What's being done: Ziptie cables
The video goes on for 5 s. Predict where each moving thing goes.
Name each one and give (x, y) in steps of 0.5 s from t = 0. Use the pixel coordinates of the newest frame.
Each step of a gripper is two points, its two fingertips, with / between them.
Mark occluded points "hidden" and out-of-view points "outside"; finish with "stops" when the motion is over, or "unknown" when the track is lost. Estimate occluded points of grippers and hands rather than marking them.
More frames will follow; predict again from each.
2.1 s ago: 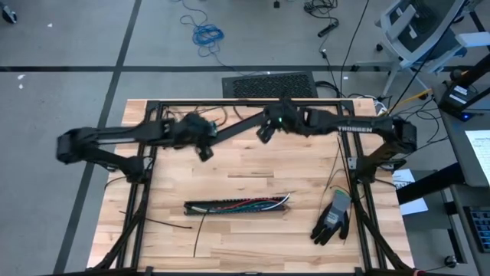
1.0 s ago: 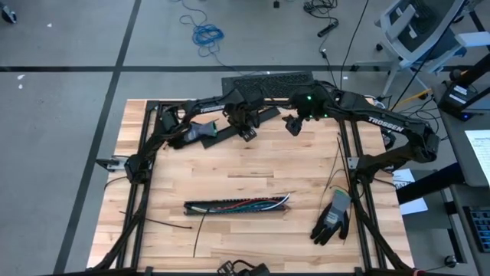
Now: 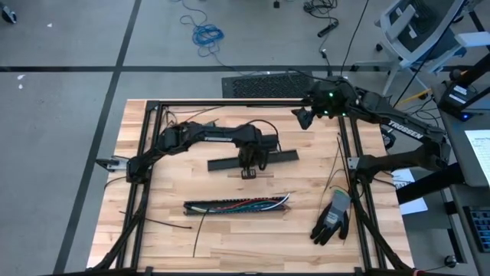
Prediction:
black cable duct cover: (253, 160) (259, 170) (259, 170) (255, 169) (255, 163) (262, 174) (264, 186) (262, 187) (262, 187) (258, 183) (261, 176)
robot's left gripper: (245, 165)/(245, 165) (249, 158)/(249, 158) (241, 145)/(241, 145) (231, 138)/(231, 138) (231, 140)/(231, 140) (218, 128)/(218, 128) (207, 135)/(207, 135) (215, 167)/(215, 167) (214, 169)/(214, 169) (216, 172)/(216, 172) (211, 177)/(211, 177)
robot's right gripper: (292, 111)/(301, 102) (317, 131)/(327, 124) (298, 162)/(304, 152) (295, 168)/(299, 158) (291, 167)/(291, 166) (301, 175)/(301, 175) (295, 165)/(295, 165) (302, 170)/(302, 170) (297, 180)/(297, 170) (294, 180)/(294, 179) (300, 180)/(300, 180)

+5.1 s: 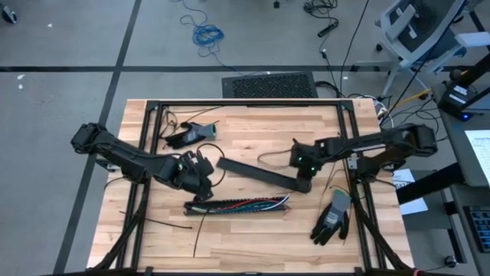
black cable duct cover: (263, 175) (247, 176) (250, 189) (249, 192) (248, 192) (247, 186) (249, 178) (253, 168) (253, 164) (248, 169) (244, 169)
robot's left gripper: (208, 174)/(208, 174) (206, 163)/(206, 163) (216, 169)/(218, 176) (218, 178)/(220, 187) (217, 180)/(219, 189) (217, 181)/(219, 190) (217, 181)/(219, 190) (217, 180)/(219, 190) (213, 170)/(214, 179) (219, 160)/(219, 169) (222, 163)/(222, 172)
robot's right gripper: (298, 181)/(298, 181) (283, 178)/(283, 178) (282, 174)/(282, 174) (294, 175)/(294, 175) (290, 186)/(291, 181) (284, 183)/(285, 179) (284, 182)/(284, 177) (285, 180)/(285, 180) (288, 173)/(288, 173) (284, 171)/(284, 171) (281, 161)/(281, 161)

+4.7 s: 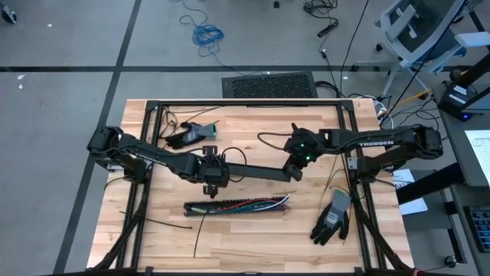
black cable duct cover: (246, 171) (242, 168) (241, 171) (240, 176) (240, 175) (239, 175) (237, 175) (239, 168) (240, 162) (237, 182) (236, 183)
robot's left gripper: (219, 162)/(219, 172) (222, 159)/(223, 168) (223, 165)/(223, 174) (223, 164)/(223, 173) (223, 163)/(222, 172) (222, 163)/(222, 172) (222, 163)/(222, 172) (204, 159)/(207, 168) (194, 141)/(201, 149) (205, 175)/(211, 183) (197, 180)/(200, 189)
robot's right gripper: (283, 169)/(283, 169) (280, 162)/(280, 162) (278, 161)/(278, 161) (288, 178)/(288, 178) (273, 181)/(274, 177) (272, 174)/(275, 162) (268, 177)/(270, 171) (269, 180)/(269, 180) (266, 160)/(266, 160) (266, 159)/(266, 159) (278, 169)/(279, 167)

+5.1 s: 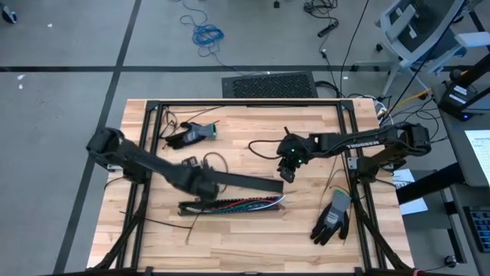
black cable duct cover: (238, 179) (238, 179) (238, 179) (236, 171) (233, 163) (232, 156) (234, 154) (235, 154) (239, 157) (239, 152) (237, 145)
robot's left gripper: (200, 175)/(203, 184) (210, 172)/(209, 182) (211, 175)/(209, 183) (219, 177)/(219, 177) (208, 168)/(208, 168) (205, 161)/(205, 161) (205, 161)/(205, 161) (206, 161)/(206, 161) (212, 158)/(212, 160) (206, 123)/(209, 128) (205, 132)/(208, 137)
robot's right gripper: (277, 171)/(279, 167) (277, 173)/(279, 166) (276, 170)/(279, 163) (278, 171)/(281, 164) (285, 146)/(290, 140) (288, 152)/(290, 155) (279, 147)/(281, 149) (273, 151)/(275, 152) (273, 156)/(273, 156) (270, 154)/(270, 154) (272, 133)/(272, 133)

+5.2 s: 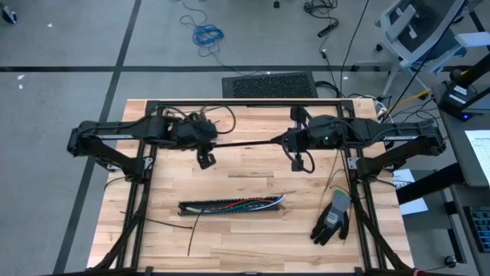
black cable duct cover: (236, 144) (236, 144) (235, 142) (234, 140) (234, 139) (232, 134) (223, 115) (227, 135) (232, 140) (228, 136) (226, 131)
robot's left gripper: (213, 138)/(215, 143) (220, 147)/(221, 153) (217, 142)/(218, 148) (214, 140)/(215, 146) (214, 137)/(215, 139) (205, 127)/(206, 128) (192, 107)/(192, 108) (206, 124)/(206, 125) (210, 126)/(210, 127) (206, 126)/(206, 126) (200, 121)/(201, 122)
robot's right gripper: (272, 140)/(272, 140) (270, 139)/(270, 139) (270, 139)/(270, 139) (269, 136)/(269, 136) (269, 138)/(269, 138) (270, 141)/(270, 140) (272, 142)/(276, 131) (277, 140)/(281, 131) (264, 155)/(268, 150) (270, 141)/(274, 134) (281, 146)/(287, 134)

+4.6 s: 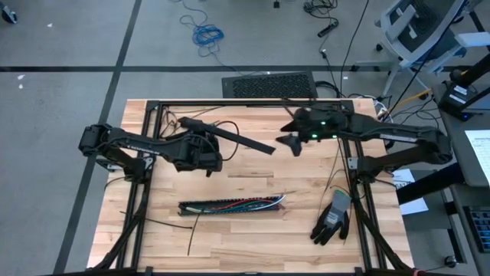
black cable duct cover: (227, 136) (226, 130) (227, 128) (228, 126) (231, 124) (239, 122) (247, 121) (252, 110) (249, 128) (247, 144) (253, 145)
robot's left gripper: (203, 124)/(203, 125) (201, 120)/(201, 121) (201, 120)/(201, 121) (202, 121)/(202, 121) (205, 115)/(206, 117) (197, 94)/(200, 99) (178, 105)/(183, 110) (189, 119)/(192, 123) (186, 112)/(187, 116) (185, 138)/(184, 142) (183, 135)/(182, 139)
robot's right gripper: (275, 139)/(280, 131) (275, 149)/(280, 137) (270, 145)/(277, 134) (268, 139)/(271, 134) (272, 133)/(272, 133) (279, 128)/(279, 128) (286, 124)/(286, 124) (306, 123)/(306, 123) (315, 137)/(315, 137) (310, 147)/(310, 147) (310, 142)/(310, 142)

